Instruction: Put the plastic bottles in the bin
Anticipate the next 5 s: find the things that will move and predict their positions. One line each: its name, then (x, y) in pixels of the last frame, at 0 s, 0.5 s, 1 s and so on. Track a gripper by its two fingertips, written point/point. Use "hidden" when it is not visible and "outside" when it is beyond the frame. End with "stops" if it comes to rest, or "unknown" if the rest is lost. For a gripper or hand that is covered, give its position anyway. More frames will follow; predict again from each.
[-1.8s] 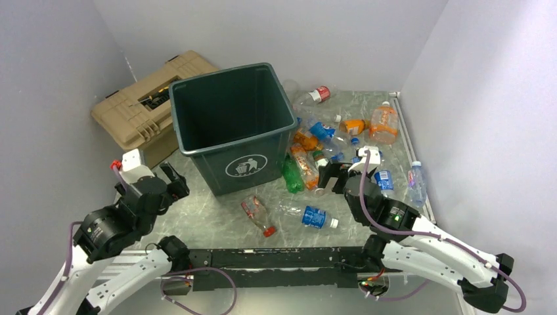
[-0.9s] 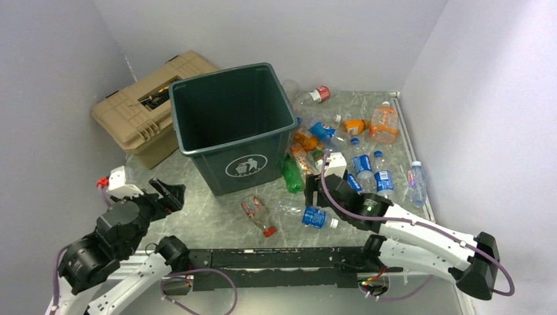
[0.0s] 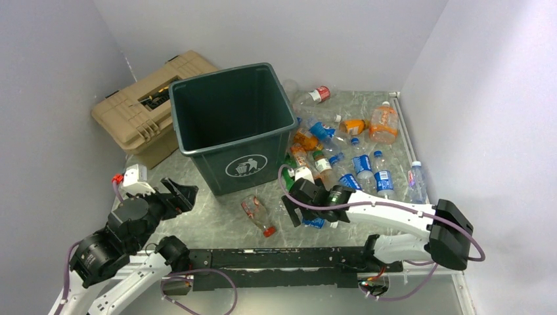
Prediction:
blue-label bottle with white cap: (308, 216) (305, 220) (304, 221) (302, 214) (292, 205) (276, 198) (265, 194) (263, 194) (265, 195) (250, 166) (245, 139)
robot's left gripper: (173, 194)/(196, 187) (173, 194)/(196, 188) (173, 194)/(196, 188) (174, 193)/(194, 188) (196, 177)/(208, 193) (244, 169)/(251, 186) (252, 165)/(259, 181) (257, 168)/(261, 180) (259, 172)/(262, 183) (233, 146)/(237, 157) (219, 125)/(218, 127)
robot's right gripper: (294, 216)/(317, 204) (296, 224)/(315, 211) (297, 226)/(309, 217) (297, 216)/(309, 207) (289, 219)/(293, 205) (271, 214)/(273, 201) (261, 209)/(264, 197) (260, 209)/(264, 197) (262, 211)/(267, 199) (293, 208)/(296, 181) (292, 169)/(297, 153)

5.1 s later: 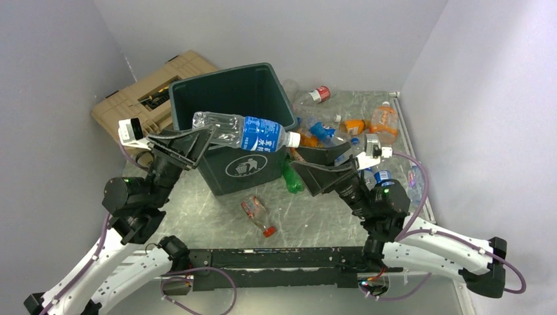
blue-label bottle with white cap: (245, 132) (248, 129) (246, 127) (279, 116) (301, 119) (282, 178) (264, 183) (246, 153) (229, 115) (212, 75) (192, 49)
robot's left gripper: (219, 121)/(217, 124) (224, 117)/(221, 119) (222, 117)/(218, 119) (206, 132)/(208, 130) (149, 148)/(169, 158) (262, 129)/(265, 162) (278, 152)/(273, 181) (277, 167)/(274, 183) (270, 150)/(270, 169) (213, 54)/(233, 66) (189, 28)/(211, 32)
robot's right gripper: (292, 161)/(297, 147) (291, 143)/(292, 130) (291, 135)/(290, 130) (301, 136)/(302, 131) (330, 109)/(338, 103) (301, 170)/(306, 160) (278, 167)/(282, 156) (272, 158)/(276, 147) (297, 175)/(309, 141) (339, 171)/(356, 151) (323, 179)/(343, 171)

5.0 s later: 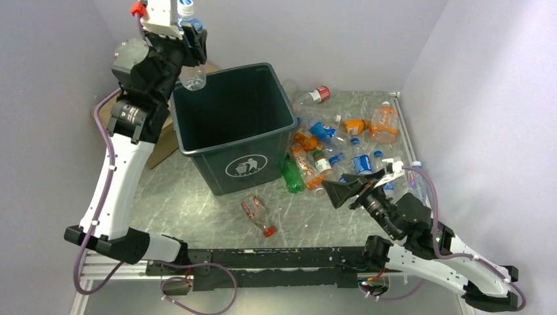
blue-label bottle with white cap: (191, 47) (210, 76) hidden hidden hidden hidden hidden hidden hidden hidden hidden
small clear bottle with red cap: (259, 216) (259, 216) (259, 216) (259, 216) (259, 216) (254, 211) (253, 211) (257, 213) (274, 222) (285, 188) (289, 164)
robot's left gripper: (184, 28)/(205, 31) (207, 59)/(221, 60) (200, 59)/(225, 60) (175, 120)/(198, 123) (198, 168)/(213, 174) (202, 177)/(215, 183) (201, 181)/(215, 188) (201, 184)/(215, 189) (202, 166)/(216, 172) (218, 140)/(225, 145) (228, 123)/(234, 129)
robot's right gripper: (323, 180)/(342, 174) (315, 187)/(335, 188) (307, 192)/(329, 189) (283, 212)/(300, 204) (270, 234)/(288, 224) (260, 231)/(280, 220) (249, 229)/(266, 220) (255, 226)/(264, 221) (283, 240)/(288, 229) (294, 209)/(300, 197) (280, 188)/(288, 177)

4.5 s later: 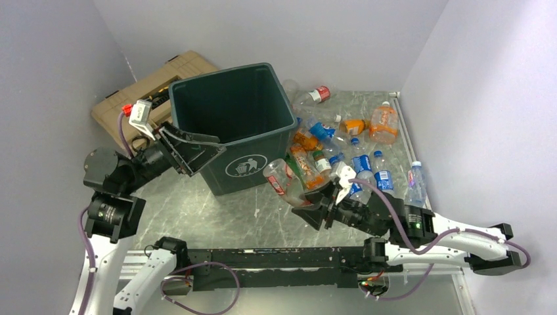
small clear bottle with red cap: (286, 184) (289, 162) (292, 139) (296, 121) (297, 115) (297, 109) (285, 111) (285, 115) (277, 115) (264, 102) (264, 95)
robot's left gripper: (218, 138)/(225, 145) (230, 119)/(237, 126) (247, 79)/(267, 92) (249, 64)/(271, 78) (282, 66)/(299, 73) (279, 86)/(288, 97) (283, 96)/(291, 102) (287, 100)/(293, 105) (278, 102)/(284, 107) (251, 84)/(253, 85) (251, 80)/(249, 79)
robot's right gripper: (292, 207)/(299, 196) (280, 187)/(288, 176) (290, 167)/(301, 158) (297, 122)/(308, 116) (306, 129)/(316, 122) (296, 134)/(305, 126) (284, 137)/(292, 128) (286, 140)/(293, 131) (285, 143)/(301, 124) (301, 140)/(312, 123) (291, 118)/(298, 106)

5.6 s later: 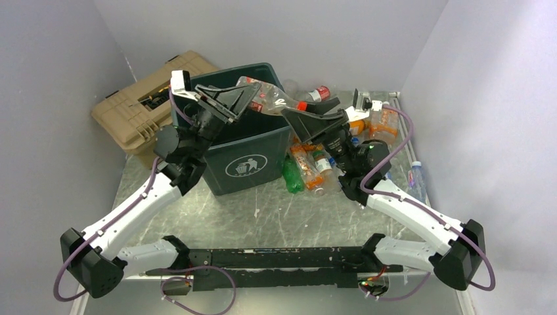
small clear bottle with red cap: (271, 97) (282, 108) (322, 133) (288, 153) (278, 144) (257, 117) (234, 86) (212, 73) (225, 113) (221, 145) (217, 147)
robot's left gripper: (261, 84)/(258, 83) (253, 92)/(256, 93) (243, 95)/(251, 134) (285, 131)/(285, 159) (285, 138)/(281, 169) (286, 147)/(286, 154) (247, 76)/(255, 80) (211, 72)/(219, 71) (215, 81)/(234, 79) (213, 84)/(238, 85) (181, 134)/(208, 136)
robot's right gripper: (283, 108)/(285, 99) (295, 116)/(299, 109) (331, 142)/(340, 130) (295, 151)/(301, 140) (282, 143)/(288, 132) (286, 151)/(297, 125) (333, 161)/(354, 143) (330, 165)/(353, 165) (336, 169)/(359, 174) (332, 173)/(355, 177) (331, 170)/(354, 177)

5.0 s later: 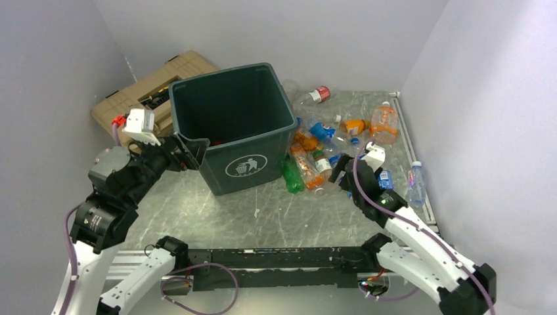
blue-label bottle with blue cap: (362, 164) (362, 164) (361, 164) (360, 164) (356, 163) (350, 158) (345, 147) (340, 132) (309, 131) (266, 141) (253, 143)
blue-label bottle with blue cap: (349, 183) (349, 183) (346, 183) (342, 182) (342, 181) (345, 180) (350, 177) (356, 174) (357, 174) hidden hidden
robot's left gripper: (181, 137)/(207, 139) (182, 147)/(207, 149) (182, 154)/(206, 156) (182, 155)/(206, 156) (182, 156)/(206, 157) (182, 154)/(206, 155) (184, 128)/(209, 131) (208, 94)/(227, 102) (244, 89)/(252, 104) (244, 89)/(250, 108) (246, 94)/(250, 109)
robot's right gripper: (335, 169)/(357, 178) (344, 176)/(366, 185) (338, 179)/(356, 185) (334, 178)/(349, 184) (333, 183)/(348, 187) (339, 174)/(351, 177) (342, 159)/(352, 157) (331, 144)/(336, 134) (302, 139)/(305, 129) (259, 150)/(264, 140) (248, 151)/(254, 141)

